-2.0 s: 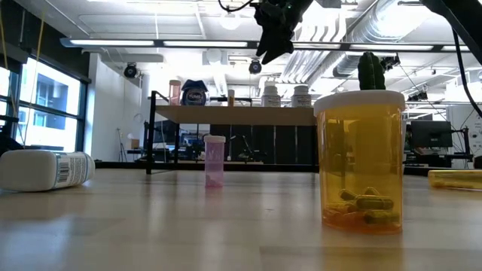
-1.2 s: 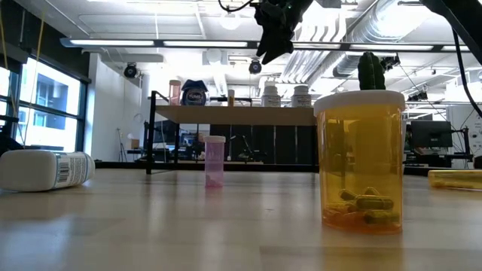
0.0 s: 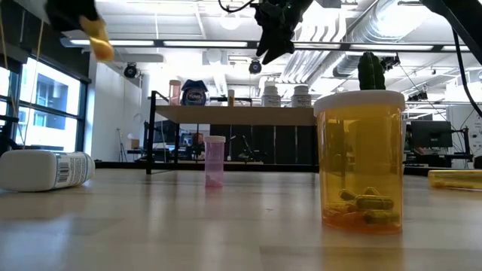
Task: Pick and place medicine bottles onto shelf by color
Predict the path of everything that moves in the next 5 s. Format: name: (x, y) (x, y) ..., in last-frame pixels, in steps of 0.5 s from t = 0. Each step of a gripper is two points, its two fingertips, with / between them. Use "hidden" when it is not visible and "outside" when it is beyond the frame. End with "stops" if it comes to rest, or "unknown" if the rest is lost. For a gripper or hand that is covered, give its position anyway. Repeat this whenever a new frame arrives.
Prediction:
small orange pill bottle: (97, 38) (140, 59) (176, 48) (184, 65) (192, 82) (196, 92) (195, 93) (194, 94) stops
robot's left gripper: (97, 36)/(96, 24) (139, 54)/(140, 47) (173, 43)/(175, 38) (191, 54)/(192, 51) (194, 75)/(197, 73) (193, 87)/(196, 86) (192, 88)/(194, 87) (191, 88)/(193, 87) (191, 88)/(194, 87) (189, 87)/(192, 87) (188, 76)/(191, 76)
robot's right gripper: (257, 56)/(263, 64) (259, 32)/(263, 43) (260, 30)/(265, 41) (259, 30)/(265, 41) (271, 45)/(279, 51) (273, 46)/(280, 52) (273, 46)/(280, 52) (273, 46)/(280, 52) (273, 46)/(280, 52) (272, 31)/(280, 40) (269, 12)/(277, 24)

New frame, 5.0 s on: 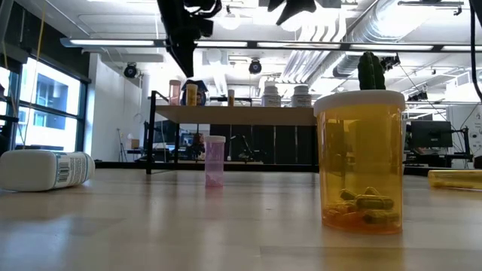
robot's left gripper: (188, 76)/(191, 76) (191, 56)/(192, 51) (195, 37)/(194, 29) (175, 31)/(174, 19) (165, 12)/outside (154, 11)/outside (125, 45)/(127, 31) (111, 60)/(113, 46) (96, 60)/(98, 45) stops
robot's right gripper: (269, 12)/(277, 24) (295, 9)/(303, 17) (300, 4)/(308, 13) outside/(306, 3) outside outside/(304, 15) outside/(260, 10) (229, 33)/(230, 50) (218, 99)/(221, 110) (208, 137)/(212, 143) (211, 145)/(214, 148)

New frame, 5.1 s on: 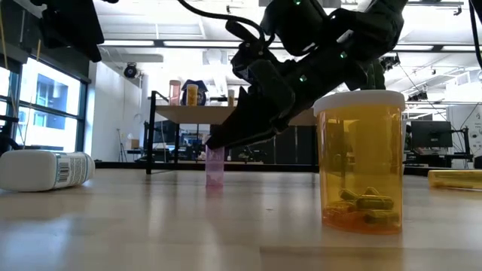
pink pill bottle: (215, 161) (221, 123) (228, 85) (248, 64) (274, 61) (285, 87) (293, 96) stops
robot's left gripper: (99, 60)/(101, 45) (99, 61)/(101, 46) (122, 67)/(126, 58) (148, 60)/(153, 53) (160, 59)/(166, 52) (163, 67)/(171, 62) (164, 75)/(172, 71) (164, 76)/(172, 72) (164, 77)/(171, 72) (159, 83)/(171, 72) (123, 97)/(140, 83)
robot's right gripper: (211, 145)/(214, 148) (211, 138)/(213, 141) (215, 73)/(219, 79) (255, 45)/(260, 49) (271, 54)/(276, 56) (282, 81)/(286, 82) (287, 90)/(290, 92) (290, 94)/(294, 95) (289, 94)/(296, 97) (290, 80)/(298, 85) (297, 58)/(305, 64)

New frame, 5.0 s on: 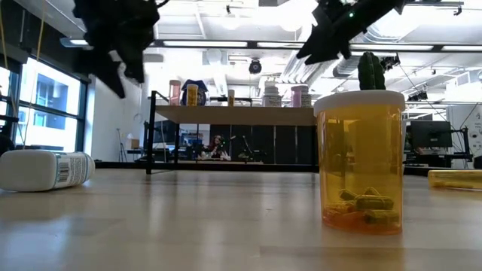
white labelled medicine bottle: (47, 170) (47, 170) (47, 170) (52, 169) (81, 160) (110, 152) (154, 130) (203, 101) (229, 80) (237, 71) (237, 76)
robot's left gripper: (123, 97)/(140, 83) (85, 106)/(115, 96) (66, 138)/(103, 137) (60, 159)/(102, 161) (55, 183)/(95, 187) (93, 174)/(118, 173) (174, 124)/(193, 118) (209, 98)/(224, 93) (229, 76)/(243, 70) (241, 55)/(254, 51) (237, 65)/(251, 63)
robot's right gripper: (297, 58)/(305, 64) (303, 51)/(310, 55) (304, 52)/(310, 54) (304, 53)/(310, 53) (303, 52)/(309, 52) (301, 48)/(307, 49) stops

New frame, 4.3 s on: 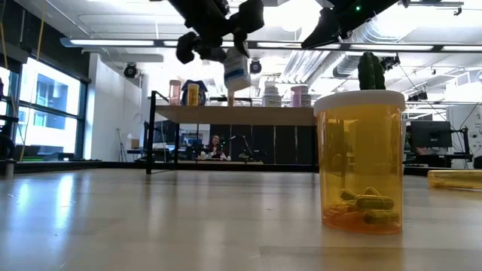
white labelled medicine bottle: (236, 69) (237, 74) (237, 79) (238, 84) (238, 86) stops
robot's left gripper: (235, 62)/(248, 56) (234, 58)/(247, 56) (238, 66)/(251, 64) (235, 72)/(248, 70) (231, 80)/(244, 79) (232, 81)/(247, 79) (232, 83)/(251, 81) (234, 78)/(252, 76) (231, 62)/(249, 59) (236, 38)/(250, 28) (240, 60)/(245, 54)
robot's right gripper: (301, 47)/(307, 48) (301, 48)/(307, 48) (301, 48)/(307, 48) (301, 48)/(307, 48) (301, 48)/(307, 48) (301, 48)/(307, 48) (301, 48)/(307, 48) (301, 48)/(307, 48) (301, 48)/(307, 48) (298, 42)/(303, 44) (296, 38)/(301, 42)

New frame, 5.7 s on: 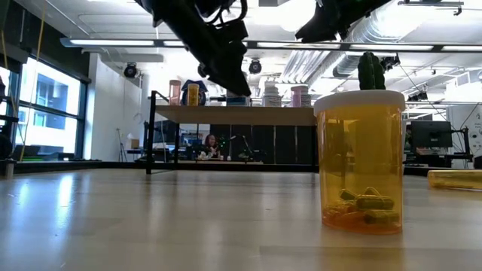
amber bottle with capsules: (360, 162) (360, 162) (360, 162) (360, 162) (360, 162) (360, 162) (360, 162) (360, 162) (360, 162) (360, 162) (373, 163)
robot's left gripper: (241, 94)/(248, 95) (239, 94)/(248, 94) (239, 70)/(246, 66) (214, 39)/(214, 27) (201, 32)/(198, 11) (193, 20)/outside (183, 22)/outside (183, 23)/outside (182, 26)/outside stops
robot's right gripper: (296, 38)/(301, 42) (295, 35)/(301, 41) (291, 18)/(297, 30) (292, 8)/(298, 32) outside/(307, 20) outside/(326, 2) outside/(314, 10) outside/(309, 17) (402, 45)/(318, 86) (405, 102)/(320, 125) (407, 119)/(331, 137)

